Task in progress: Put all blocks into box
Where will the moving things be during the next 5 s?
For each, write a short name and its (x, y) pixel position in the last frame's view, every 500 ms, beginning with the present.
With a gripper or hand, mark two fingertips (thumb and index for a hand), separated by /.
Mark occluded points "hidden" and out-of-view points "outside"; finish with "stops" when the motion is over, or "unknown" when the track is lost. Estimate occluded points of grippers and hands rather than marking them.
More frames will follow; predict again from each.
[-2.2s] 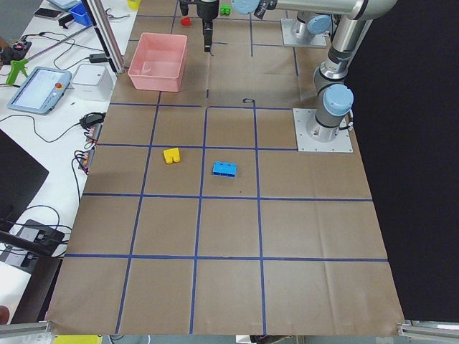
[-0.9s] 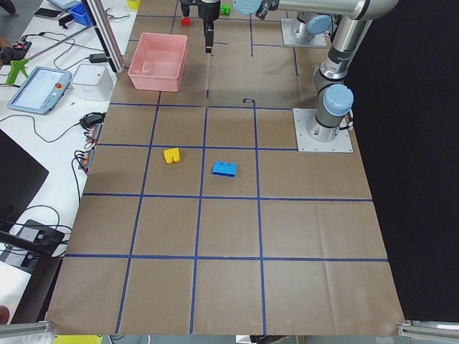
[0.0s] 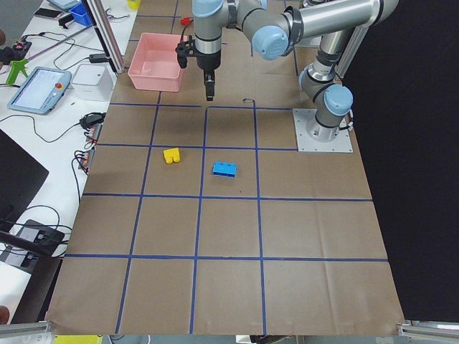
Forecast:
blue block: (224, 169) (224, 169) (224, 169) (224, 169) (224, 169) (224, 169) (224, 169) (224, 170) (224, 169) (218, 159) (211, 149)
robot's left gripper: (210, 101)/(209, 83) (226, 140)/(228, 119) (223, 157)/(227, 137) (217, 166)/(221, 146) (219, 171)/(223, 152) (221, 174)/(225, 156) (218, 180)/(222, 162) (218, 178)/(222, 162) (219, 175)/(222, 164) (216, 174)/(219, 163) (204, 153)/(207, 140)
robot's right gripper: outside outside outside outside outside (226, 4)/outside (226, 9)/(227, 2) (227, 11)/(228, 4) (227, 12)/(228, 5) (228, 12)/(228, 7) outside

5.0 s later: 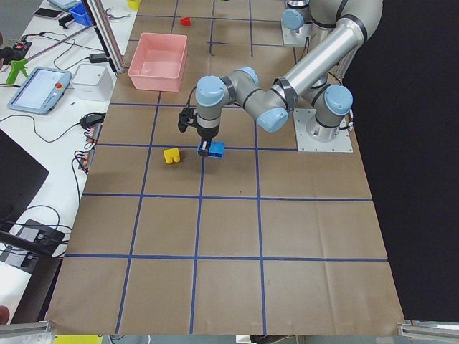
blue block: (212, 149) (192, 121) (173, 94) (162, 76) (156, 64) (156, 61) (157, 60) (157, 59) (159, 64) (160, 69) (161, 73)
robot's left gripper: (204, 153)/(207, 141) (187, 132)/(190, 119) (167, 105)/(169, 93) (154, 79)/(155, 69) (152, 70)/(152, 60) (152, 68)/(152, 58) (153, 60)/(153, 51) (155, 65)/(154, 56) (154, 64)/(153, 52) (149, 55)/(146, 41) (151, 78)/(148, 61)
robot's right gripper: outside outside (193, 6)/(188, 6) (173, 22)/(166, 21) (172, 28)/(161, 26) (177, 21)/(166, 18) (193, 2)/outside (198, 2)/outside (192, 15)/(193, 6) (189, 25)/(190, 16) (191, 27)/(192, 21)

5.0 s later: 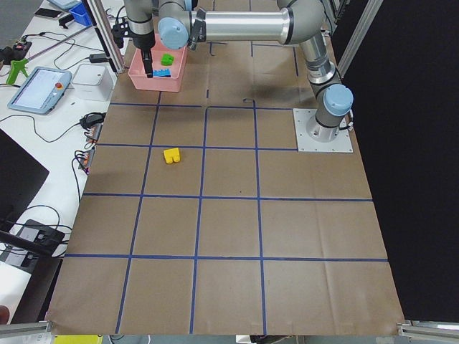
yellow block: (171, 156) (171, 156) (171, 156) (171, 156) (171, 156) (171, 156) (169, 150) (166, 140) (165, 103) (165, 67) (164, 44)
red block: hidden hidden (181, 4) (170, 12) (151, 27) (147, 56) stops
robot's left gripper: (150, 77)/(148, 60) (159, 125)/(158, 106) (167, 149)/(164, 131) (173, 161)/(169, 144) (174, 164)/(171, 147) (175, 164)/(173, 149) (171, 160)/(170, 149) (167, 137)/(167, 125) (167, 91)/(169, 79) (166, 55)/(171, 46) (157, 53)/(162, 44)
robot's right gripper: (191, 27)/(192, 21) (191, 24)/(192, 21) (190, 9)/(190, 6) (178, 16)/(176, 13) (157, 32)/(153, 30) (157, 39)/(150, 33) (161, 34)/(152, 27) (179, 17)/(172, 10) outside outside outside

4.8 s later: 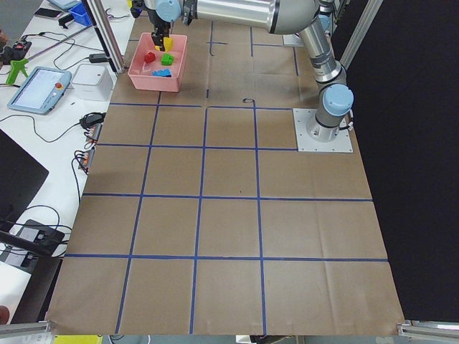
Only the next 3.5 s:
human hand: (4, 43)/(8, 40) (14, 38)/(19, 36) (24, 33)/(29, 31) outside outside outside outside outside
robot's left gripper: (162, 50)/(166, 42) (150, 64)/(154, 56) (149, 72)/(154, 62) (149, 60)/(155, 48) (164, 53)/(171, 39) (195, 55)/(202, 41) (210, 55)/(217, 41) (210, 55)/(217, 41)

